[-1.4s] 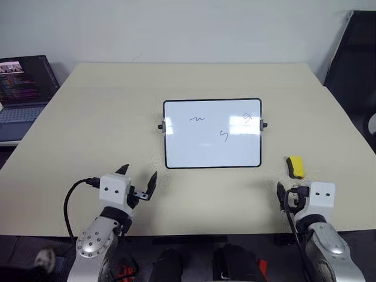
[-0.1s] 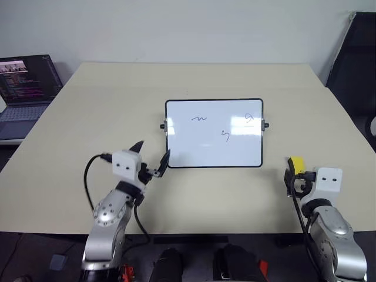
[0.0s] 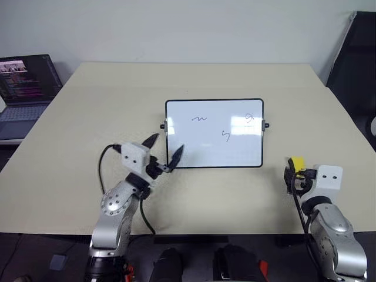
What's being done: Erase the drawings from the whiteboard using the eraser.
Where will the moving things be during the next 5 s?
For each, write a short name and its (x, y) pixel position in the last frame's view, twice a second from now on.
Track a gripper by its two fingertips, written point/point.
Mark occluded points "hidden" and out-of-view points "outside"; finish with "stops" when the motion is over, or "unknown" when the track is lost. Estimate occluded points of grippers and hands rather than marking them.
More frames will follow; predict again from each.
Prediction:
yellow and black eraser: (295, 167) (295, 167) (295, 167) (295, 167) (295, 167) (295, 164) (290, 150) (275, 116) (258, 112) (251, 114) (253, 130)
left gripper: (159, 133)/(184, 145) (183, 141)/(202, 158) (206, 149)/(219, 171) (225, 155)/(233, 182) (223, 155)/(231, 180) (221, 152)/(230, 178) (214, 141)/(226, 165) (208, 129)/(222, 150) (206, 126)/(221, 146) stops
right gripper: (286, 166)/(317, 169) (284, 164)/(314, 165) (282, 161)/(311, 162) (280, 159)/(308, 159) (281, 158)/(306, 158) (287, 157)/(303, 157) (281, 143)/(297, 143) (266, 112)/(282, 110) (249, 107)/(264, 106) (242, 109)/(258, 108) (244, 125)/(259, 123)

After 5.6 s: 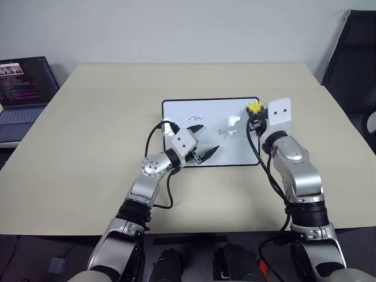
yellow and black eraser: (256, 113) (253, 129) (254, 136) (242, 137) (227, 133) (236, 140) (232, 135) (225, 135) (239, 136) (231, 125) (200, 112)
left gripper: (204, 125)/(219, 146) (200, 125)/(216, 145) (194, 134)/(210, 154) (189, 140)/(206, 158) (187, 139)/(204, 158) (188, 136)/(205, 155) (188, 135)/(205, 154) (186, 135)/(203, 153) (186, 133)/(203, 152) (178, 129)/(197, 147) (170, 127)/(189, 144)
right gripper: (247, 110)/(263, 107) (243, 126)/(259, 123) (242, 131)/(258, 127) (229, 132)/(245, 128) (217, 131)/(230, 125) (226, 139)/(239, 133) (222, 133)/(235, 127) (215, 133)/(228, 126) (229, 134)/(241, 127) (219, 123)/(232, 116) (189, 113)/(200, 103)

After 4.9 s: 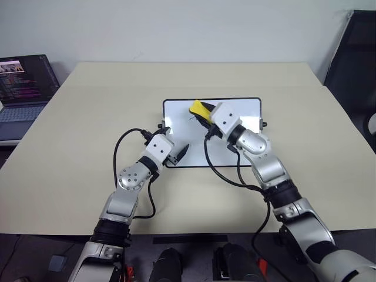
yellow and black eraser: (201, 112) (192, 115) (208, 121) (220, 125) (203, 120) (202, 115) (222, 120) (240, 133) (255, 154) (284, 165) (304, 173)
left gripper: (170, 127)/(189, 144) (170, 127)/(189, 144) (170, 126)/(189, 144) (172, 126)/(190, 143) (173, 125)/(192, 142) (172, 126)/(192, 143) (175, 125)/(194, 142) (181, 126)/(199, 144) (200, 137)/(216, 157) (222, 152)/(231, 177) (237, 164)/(241, 192)
right gripper: (190, 112)/(201, 102) (183, 117)/(192, 106) (199, 122)/(208, 112) (210, 126)/(220, 116) (193, 121)/(204, 111) (192, 116)/(202, 107) (212, 121)/(223, 112) (229, 133)/(241, 125) (243, 150)/(258, 145) (273, 160)/(288, 157) (294, 167)/(311, 165)

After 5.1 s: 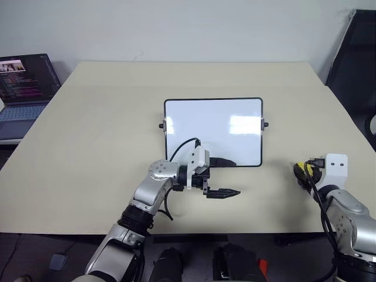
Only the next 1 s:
left gripper: (236, 164)/(240, 192) (227, 160)/(234, 186) (156, 169)/(179, 179)
right gripper: (294, 166)/(312, 165) (295, 163)/(322, 163) (283, 186)/(314, 188)

